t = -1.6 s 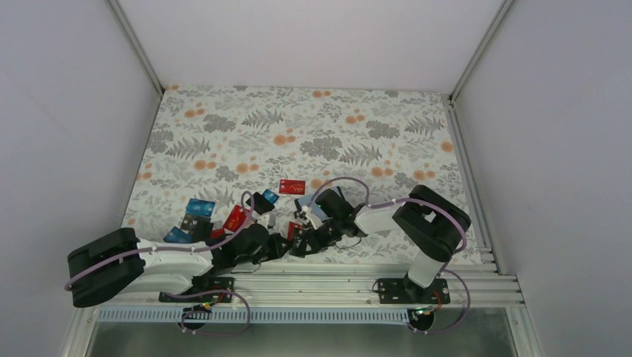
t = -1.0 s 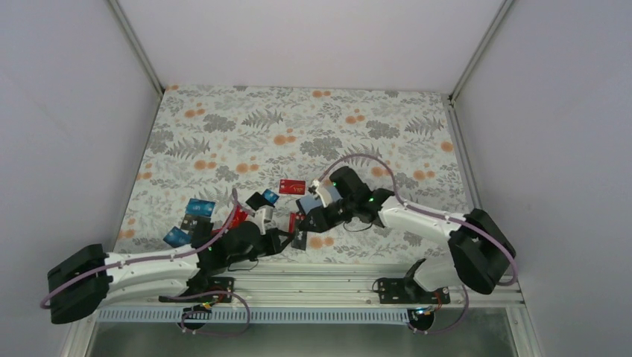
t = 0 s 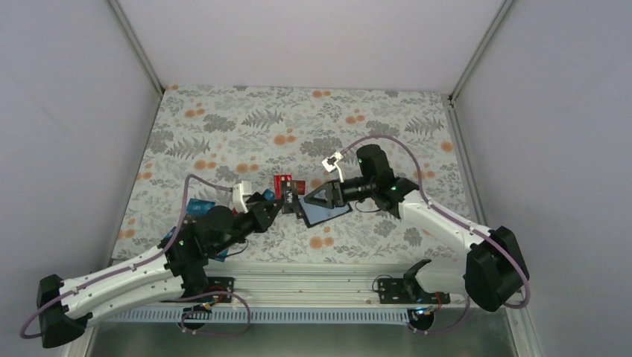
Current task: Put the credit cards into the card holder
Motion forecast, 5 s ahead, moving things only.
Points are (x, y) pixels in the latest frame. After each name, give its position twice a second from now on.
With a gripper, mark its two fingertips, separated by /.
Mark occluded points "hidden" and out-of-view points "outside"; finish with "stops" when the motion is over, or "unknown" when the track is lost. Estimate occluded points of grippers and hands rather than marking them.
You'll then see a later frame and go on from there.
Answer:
black card with light markings: (289, 196) (294, 193) (298, 190) (300, 188) (300, 186) (300, 185) (301, 184) (303, 182) (313, 175) (324, 170) (335, 173)
red card: (282, 186) (286, 183) (290, 180) (292, 178) (293, 177) (293, 176) (294, 176) (290, 176) (278, 176) (264, 177) (260, 186)
robot's left gripper: (281, 201)/(281, 201) (288, 195)/(288, 195) (292, 193)/(292, 193) (292, 193)/(292, 193) (292, 191)/(292, 191) (292, 190)/(292, 190) (293, 190)/(293, 190) (292, 189)/(292, 189) (284, 185)/(284, 185) (264, 186)/(264, 186) (256, 195)/(256, 195)
robot's right gripper: (305, 199)/(309, 197) (304, 200)/(306, 198) (305, 199)/(308, 197) (305, 199)/(307, 197) (306, 198)/(310, 197) (306, 197)/(309, 196) (306, 197)/(307, 196) (307, 195)/(307, 195) (315, 188)/(315, 188) (329, 180)/(330, 180) (339, 177)/(340, 178)

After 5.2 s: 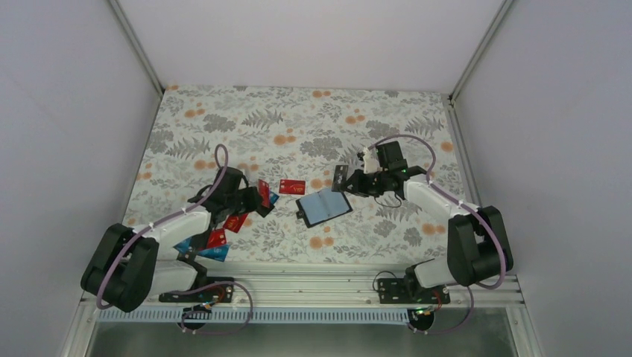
black card with light markings: (340, 178) (337, 183) (335, 189) (329, 195) (325, 203) (321, 207) (318, 211) (315, 212) (311, 214) (307, 214) (304, 215)
open card holder with blue sleeves: (324, 206) (324, 206) (324, 206) (324, 206) (324, 206) (323, 208) (322, 211) (321, 212) (318, 214) (314, 215) (311, 216)
robot's left gripper: (261, 199)/(262, 199) (261, 209)/(272, 205) (270, 206)/(291, 204) (288, 211)/(310, 212) (297, 214)/(312, 215) (296, 212)/(301, 213) (294, 211)/(298, 212) (291, 209)/(293, 209) stops
robot's right gripper: (342, 187)/(343, 187) (341, 196)/(342, 196) (337, 199)/(337, 199) (332, 204)/(332, 204) (329, 211)/(329, 212) (325, 216)/(326, 216) (321, 219)/(322, 220) (317, 222)/(317, 222) (312, 223)/(313, 223) (308, 224)/(308, 224) (303, 225)/(306, 226)

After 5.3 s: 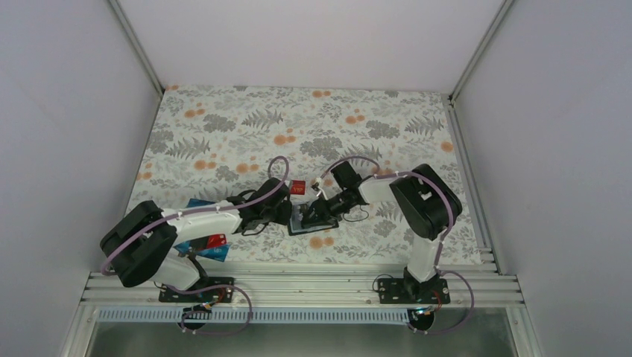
robot's left gripper: (286, 207)/(288, 208) (281, 207)/(284, 207) (275, 206)/(281, 207) (287, 218)/(289, 219) (294, 226)/(296, 226) (288, 222)/(289, 222) (290, 210)/(291, 210) (293, 205)/(301, 206) (290, 210)/(300, 211) stops
robot's right gripper: (302, 223)/(308, 225) (302, 221)/(314, 222) (304, 220)/(320, 220) (304, 212)/(316, 212) (321, 195)/(333, 193) (331, 211)/(344, 210) (330, 208)/(342, 208) (317, 205)/(322, 205) (308, 210)/(312, 210) (308, 215)/(310, 215) (307, 214)/(308, 214)

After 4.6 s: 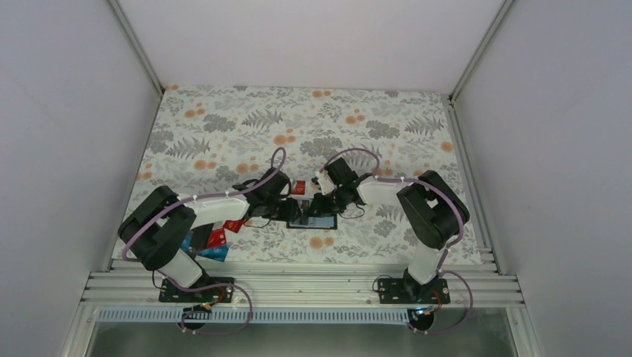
robot's left gripper: (291, 214)/(301, 214) (292, 214)/(302, 214) (300, 209)/(309, 210) (301, 209)/(308, 210) (301, 205)/(302, 205) (303, 200)/(304, 200) (315, 196)/(320, 198) (331, 195)/(348, 200) (301, 193)/(315, 195) (304, 200)/(316, 203) (317, 207)/(329, 210)
robot's right gripper: (307, 215)/(309, 215) (307, 214)/(308, 214) (307, 214)/(309, 214) (309, 214)/(310, 214) (310, 211)/(312, 211) (336, 203)/(341, 204) (343, 202)/(349, 203) (352, 200)/(359, 202) (340, 197)/(348, 199) (339, 198)/(344, 200) (336, 191)/(342, 193)

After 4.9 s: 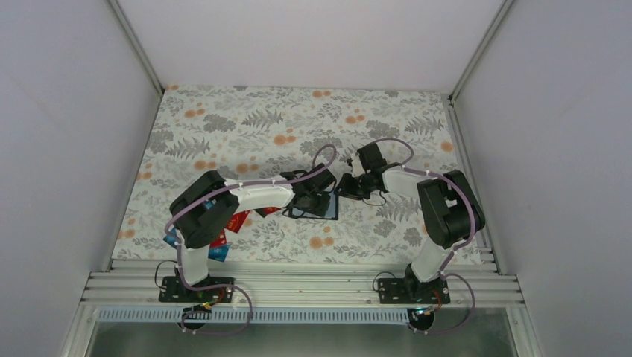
red card: (269, 206) (269, 206) (268, 205) (268, 203) (267, 205) (261, 207) (258, 209) (256, 211) (256, 211) (257, 213) (256, 217)
robot's left gripper: (315, 206)/(327, 209) (322, 203)/(343, 208) (258, 197)/(283, 197) (237, 211)/(260, 206) (241, 221)/(261, 214) (244, 226)/(265, 220) (234, 221)/(254, 212) stops
robot's right gripper: (336, 192)/(341, 193) (341, 189)/(346, 190) (320, 175)/(327, 175) (268, 184)/(275, 183) (263, 187)/(270, 185) (261, 216)/(267, 213) (262, 215)/(268, 213) (253, 203)/(259, 201) (260, 209)/(265, 206) (258, 208)/(263, 206) (250, 204)/(255, 202)

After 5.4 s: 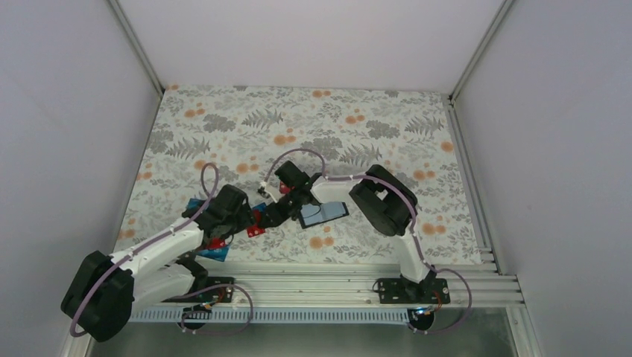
red card: (255, 224) (257, 240) (257, 240) (262, 248) (263, 251) (264, 251) (266, 256) (268, 259) (268, 259) (272, 258) (274, 258)
black card: hidden (267, 234) (268, 235) (272, 243) (274, 245) (274, 245) (276, 250) (278, 254) stops
blue card: (258, 213) (260, 227) (261, 229) (265, 235) (266, 237) (266, 237) hidden hidden hidden hidden hidden
robot's left gripper: (234, 226)/(253, 216) (237, 231)/(257, 222) (231, 236)/(252, 226) (238, 249)/(259, 241) (248, 260)/(268, 253) (254, 260)/(275, 254) (246, 265)/(271, 259) (254, 264)/(279, 257) (258, 265)/(280, 258) (264, 266)/(280, 260) (265, 264)/(277, 260)
robot's right gripper: (260, 228)/(264, 225) (263, 246)/(267, 243) (252, 222)/(256, 220) (258, 233)/(262, 231) (258, 233)/(262, 231) (258, 233)/(262, 231) (261, 236)/(265, 234) (265, 241)/(268, 239) stops

